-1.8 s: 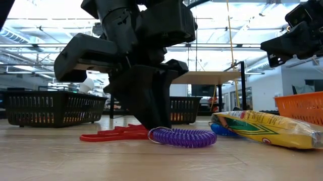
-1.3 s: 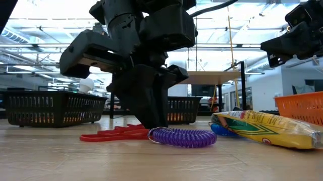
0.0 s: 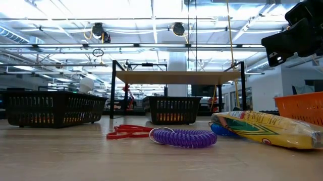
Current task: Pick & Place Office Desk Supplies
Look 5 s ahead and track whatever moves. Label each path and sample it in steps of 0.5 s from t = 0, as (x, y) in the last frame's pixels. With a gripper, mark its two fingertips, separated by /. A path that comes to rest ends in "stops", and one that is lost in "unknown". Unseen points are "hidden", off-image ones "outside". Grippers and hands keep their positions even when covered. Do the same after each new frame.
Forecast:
red rubber band: hidden (50, 12) (56, 29) (63, 31) (68, 39) (62, 72) (57, 88) (56, 89) (60, 94) hidden hidden
robot's left gripper: outside outside (65, 0)/(65, 0) (68, 12)/(68, 12) (86, 4)/(86, 3) (78, 57)/(78, 57) (69, 90)/(69, 90) (70, 81)/(61, 78) (70, 84)/(52, 75) (78, 86)/(58, 81) (78, 79)/(57, 84)

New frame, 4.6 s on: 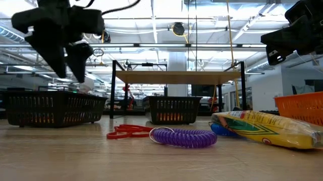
purple spiral keychain: (184, 138) (184, 138) (184, 138) (184, 138) (184, 138) (184, 138) (184, 138) (184, 138) (185, 138) (188, 135) (188, 87)
robot's left gripper: (80, 85)/(61, 80) (79, 75)/(60, 79) (90, 6)/(89, 5) (75, 13)/(75, 13) (78, 46)/(78, 46) (77, 54)/(77, 54) stops
robot's right gripper: (262, 36)/(262, 36) (262, 36)/(262, 36) (262, 37)/(262, 37) (261, 40)/(261, 40) (261, 39)/(261, 39) (253, 29)/(253, 29) (230, 22)/(230, 22) (220, 31)/(209, 43) (218, 82)/(194, 87) (225, 121)/(207, 118) (216, 131)/(214, 130)

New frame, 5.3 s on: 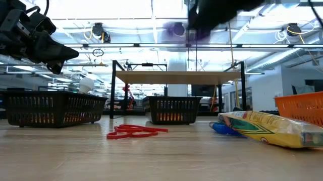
purple spiral keychain: (186, 35) hidden hidden (252, 19) (250, 35) (236, 37) (200, 52) (176, 82) (171, 102) hidden hidden
robot's left gripper: (78, 55)/(78, 55) (80, 43)/(80, 43) (80, 50)/(80, 50) (83, 54)/(83, 53) (83, 54)/(83, 54) (83, 54)/(83, 53) (84, 51)/(83, 50) (84, 51)/(83, 50) (84, 52)/(83, 51) (83, 52)/(83, 51) (84, 56)/(84, 56)
robot's right gripper: (196, 32)/(195, 33) outside outside (251, 6)/(251, 6) (251, 28)/(251, 28) (239, 30)/(239, 30) (197, 45)/(197, 45) (173, 78)/(173, 78) (168, 95)/(168, 95) (177, 8)/(175, 14) outside

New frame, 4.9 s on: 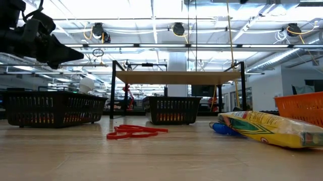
yellow crayon box: (272, 129) (272, 129) (272, 129) (272, 129) (272, 129) (272, 129) (272, 129) (272, 129) (272, 129) (274, 130) (286, 127)
robot's right gripper: outside outside (250, 12)/(250, 12) (249, 27)/(249, 27) (247, 38)/(244, 43) (242, 32)/(240, 37) (250, 30)/(248, 38) (273, 27)/(273, 55) (243, 86)/(266, 110) (288, 140)/(295, 143) (311, 139)/(305, 140)

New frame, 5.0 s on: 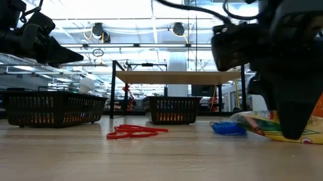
yellow crayon box: (286, 127) (282, 82) (278, 36) (276, 3) (277, 19) (284, 28) (293, 36) (308, 70) (313, 93) hidden hidden
robot's right gripper: (311, 139)/(305, 140) outside outside outside (274, 11)/(269, 16) (272, 16)/(267, 21) (280, 25)/(277, 29) (307, 70)/(302, 72) (322, 88)/(314, 89) (292, 53)/(280, 62) outside

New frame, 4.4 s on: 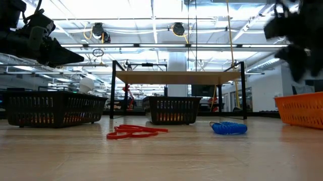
red rubber band: (141, 129) (141, 129) (141, 129) (141, 129) (141, 129) (141, 129) (142, 129) (142, 129) (142, 129) (143, 113) (141, 31)
robot's left gripper: (84, 59)/(84, 59) (84, 59)/(84, 58) (84, 59)/(84, 59) (98, 48)/(98, 48) (134, 39)/(132, 38) (156, 93)/(148, 92) (155, 131)/(145, 135) (156, 125)/(147, 127) (162, 133)/(155, 135) (152, 130)/(152, 130) (157, 3)/(157, 3)
robot's right gripper: (314, 71)/(300, 78) outside (261, 3)/(260, 3) (260, 16)/(260, 16) (258, 20)/(258, 20) (258, 31)/(258, 31) (258, 34)/(258, 34) (258, 34)/(258, 34) (259, 33)/(259, 33) stops

